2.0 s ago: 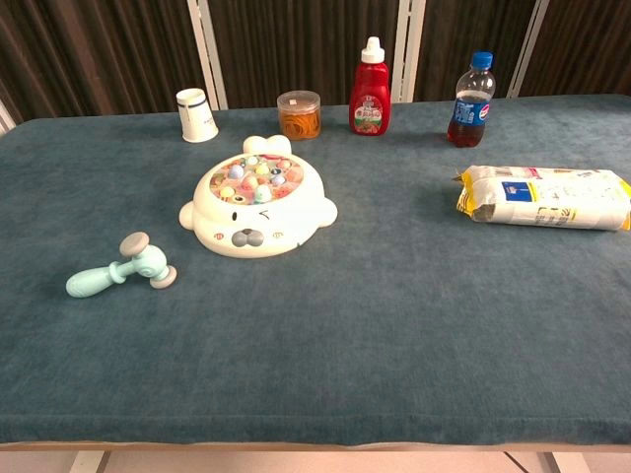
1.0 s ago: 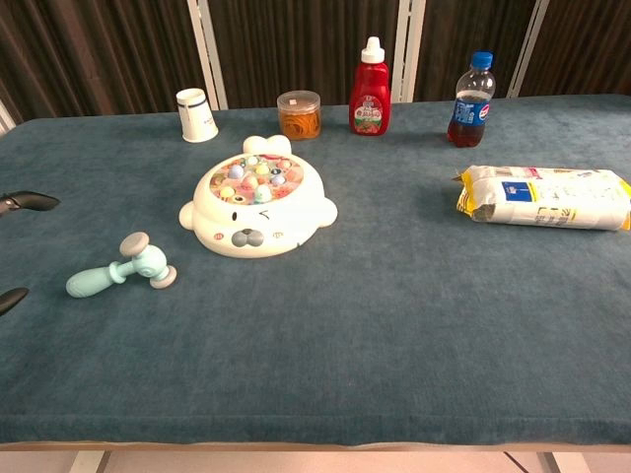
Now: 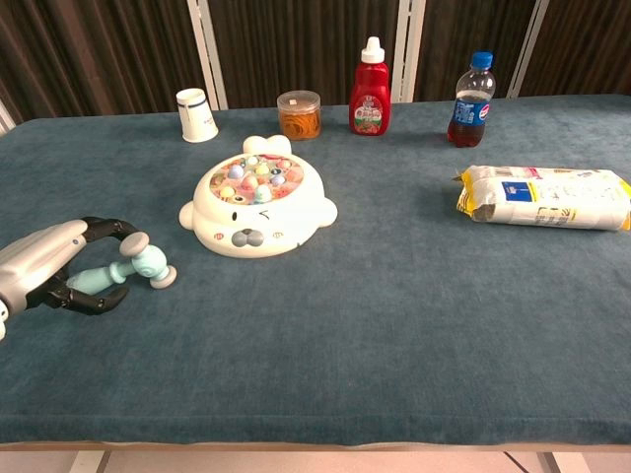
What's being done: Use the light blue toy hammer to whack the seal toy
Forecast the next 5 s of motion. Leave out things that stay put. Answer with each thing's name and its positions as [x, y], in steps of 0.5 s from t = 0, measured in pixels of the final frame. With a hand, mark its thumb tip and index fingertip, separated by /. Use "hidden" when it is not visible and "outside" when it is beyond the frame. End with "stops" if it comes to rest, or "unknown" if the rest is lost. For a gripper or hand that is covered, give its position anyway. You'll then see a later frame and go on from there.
light blue toy hammer: [126, 268] [126, 268] [126, 267] [126, 265] [125, 269] [122, 268] [114, 251] [111, 216] [97, 173] [161, 153] [219, 136]
left robot hand: [127, 289]/[139, 237] [130, 284]/[137, 240] [130, 280]/[131, 250] [128, 276]/[126, 256] [129, 278]/[123, 261] [131, 276]/[119, 261] [126, 259]/[114, 244] [120, 221]/[106, 210] [106, 177]/[91, 167] [169, 159]/[155, 148] [230, 142]/[221, 128]

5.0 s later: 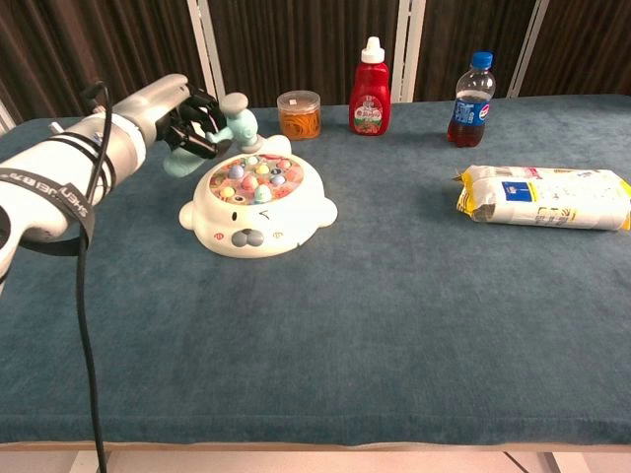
light blue toy hammer: [219, 136] [217, 153] [222, 163] [225, 163] [217, 158] [206, 153] [209, 159] [209, 159] [205, 144] [145, 190] [141, 252]
left robot hand: [230, 142]/[221, 128] [228, 159]/[220, 145] [233, 169]/[225, 155] [235, 169]/[227, 155] [227, 164]/[219, 149] [217, 159]/[209, 144] [221, 165]/[213, 150] [222, 164]/[213, 149] [218, 148]/[208, 133] [164, 197]/[152, 181] [157, 256]/[145, 244]

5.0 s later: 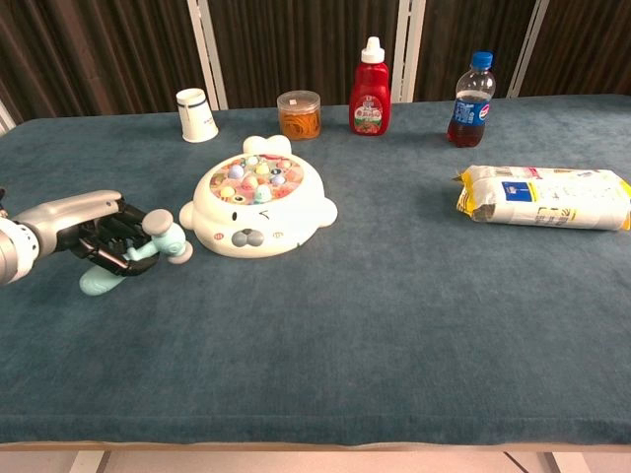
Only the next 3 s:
left robot hand: [157, 256]/[145, 244] [157, 259]/[145, 246] [157, 267]/[149, 251] [152, 267]/[161, 227] [152, 267]/[168, 218] [150, 262]/[173, 203] [149, 252]/[173, 190]

